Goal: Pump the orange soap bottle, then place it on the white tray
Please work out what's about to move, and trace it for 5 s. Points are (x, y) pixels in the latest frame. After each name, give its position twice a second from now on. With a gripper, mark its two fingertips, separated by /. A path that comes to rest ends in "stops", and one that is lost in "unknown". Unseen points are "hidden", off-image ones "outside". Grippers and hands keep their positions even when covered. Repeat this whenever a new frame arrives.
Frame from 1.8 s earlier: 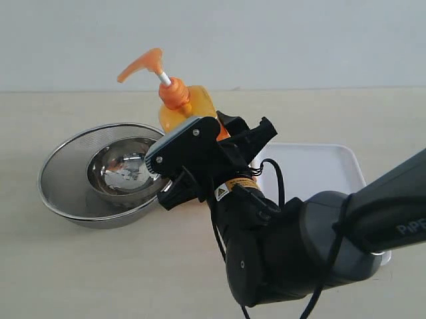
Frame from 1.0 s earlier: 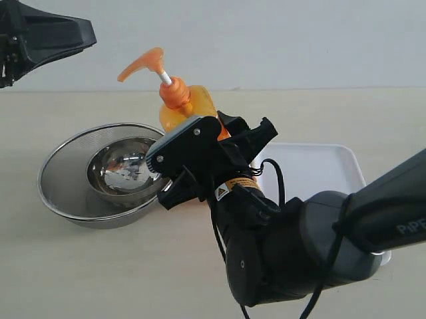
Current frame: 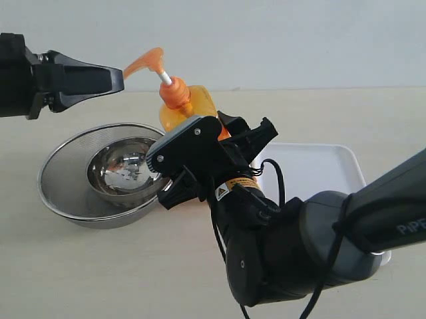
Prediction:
robot's left gripper: (117, 75)/(119, 75) (122, 77)/(124, 77) (121, 63)/(123, 63) (131, 77)/(133, 77) (116, 81)/(118, 81) (115, 69)/(117, 69) (136, 93)/(138, 93) (128, 83)/(129, 84) (124, 95)/(126, 95) (84, 40)/(87, 40) (116, 26)/(118, 26)

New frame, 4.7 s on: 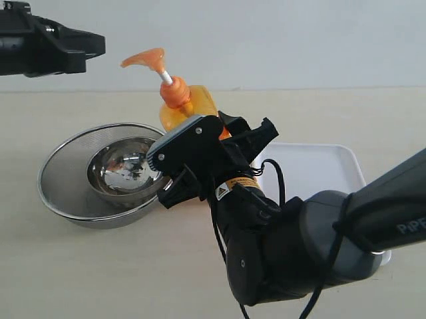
robot's left gripper: (101, 38)/(104, 39) (120, 24)/(122, 24) (123, 37)/(124, 37) (123, 44)/(125, 44) (128, 47)/(130, 47) (126, 52)/(128, 52) (128, 41)/(130, 41) (135, 27)/(137, 27) (137, 76)/(139, 76) (121, 74)/(123, 74) (112, 49)/(115, 49)

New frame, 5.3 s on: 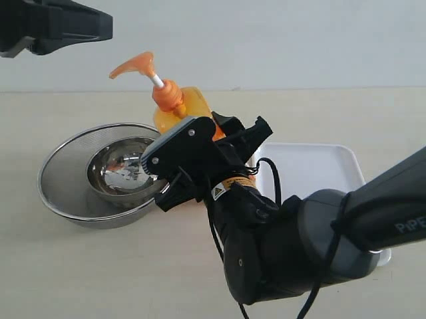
orange soap pump bottle: (200, 139) (199, 139) (199, 139) (199, 139) (199, 139) (200, 139) (206, 139) (208, 139) (211, 139) (213, 140) (215, 141)
robot's left gripper: (105, 21)/(108, 21) (117, 35)/(119, 35) (139, 49)/(141, 50) (133, 46)/(135, 47) (133, 51)/(136, 52) (132, 52)/(134, 52) (136, 56)/(138, 57) (139, 59)/(141, 59) (142, 65)/(145, 65) (143, 66)/(145, 67) (146, 74)/(149, 74)

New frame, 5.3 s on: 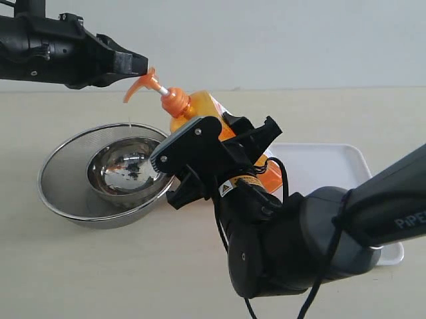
orange soap pump bottle: (217, 142) (217, 142) (197, 142) (193, 141) (196, 140) (199, 136) (208, 134) (214, 134) (218, 133) (219, 136) (219, 138)
robot's left gripper: (147, 75)/(149, 75) (147, 75)/(149, 75) (135, 57)/(137, 57) (50, 34)/(53, 35) (43, 68)/(46, 69) (10, 120)/(13, 121) outside outside stops
robot's right gripper: (182, 147)/(217, 119) (182, 147)/(217, 119) (170, 149)/(206, 121) (163, 147)/(202, 120) (167, 145)/(207, 120) (170, 140)/(212, 119) (176, 135)/(220, 119) (186, 131)/(231, 121) (188, 129)/(233, 119) (189, 124)/(235, 115) (190, 126)/(235, 116)

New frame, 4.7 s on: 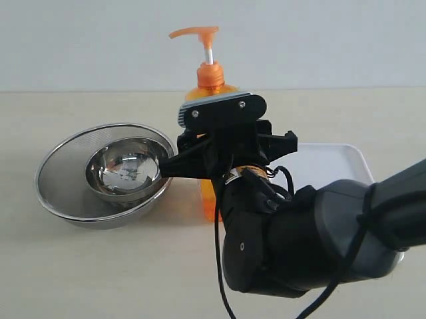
orange soap pump bottle: (219, 136) (219, 139) (219, 142) (218, 144) (218, 144) (220, 138) (222, 130) (228, 121) (258, 104) (304, 107) (323, 115)
robot's right gripper: (190, 124)/(235, 115) (186, 127)/(239, 115) (184, 141)/(237, 127) (188, 151)/(230, 139) (191, 148)/(234, 137) (194, 146)/(237, 136) (195, 131)/(239, 122) (196, 126)/(241, 116) (231, 99)/(278, 95) (284, 105)/(332, 103) (293, 114)/(341, 112)

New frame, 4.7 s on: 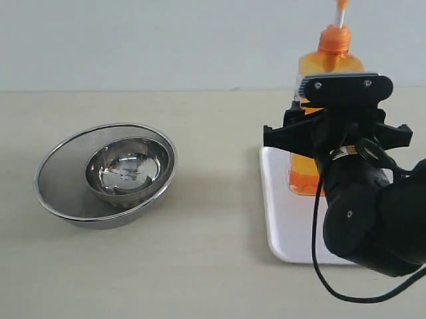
orange soap pump bottle: (322, 112) (324, 116) (326, 120) (325, 125) (324, 130) (327, 134) stops
robot's right gripper: (293, 104)/(342, 102) (300, 113)/(347, 111) (300, 111)/(347, 108) (302, 123)/(348, 121) (297, 123)/(342, 121) (294, 125)/(348, 121) (302, 96)/(361, 92) (301, 89)/(361, 84) (312, 88)/(375, 83) (309, 89)/(372, 86) (286, 161)/(286, 161)

